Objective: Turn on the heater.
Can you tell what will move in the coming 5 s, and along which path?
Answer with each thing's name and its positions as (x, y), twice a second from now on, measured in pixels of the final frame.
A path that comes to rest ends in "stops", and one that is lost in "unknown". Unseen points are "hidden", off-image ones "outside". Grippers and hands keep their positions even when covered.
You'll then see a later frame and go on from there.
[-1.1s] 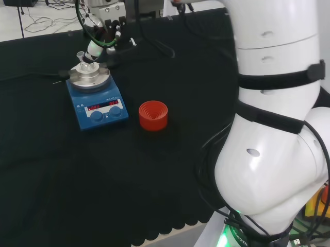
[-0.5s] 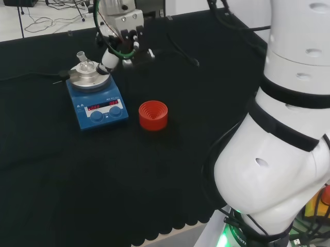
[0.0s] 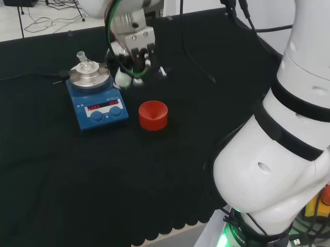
robot's hand: (113, 73) (125, 99) (126, 105) (121, 108) (120, 110) (118, 111) (118, 113) (118, 114) (117, 115) stops

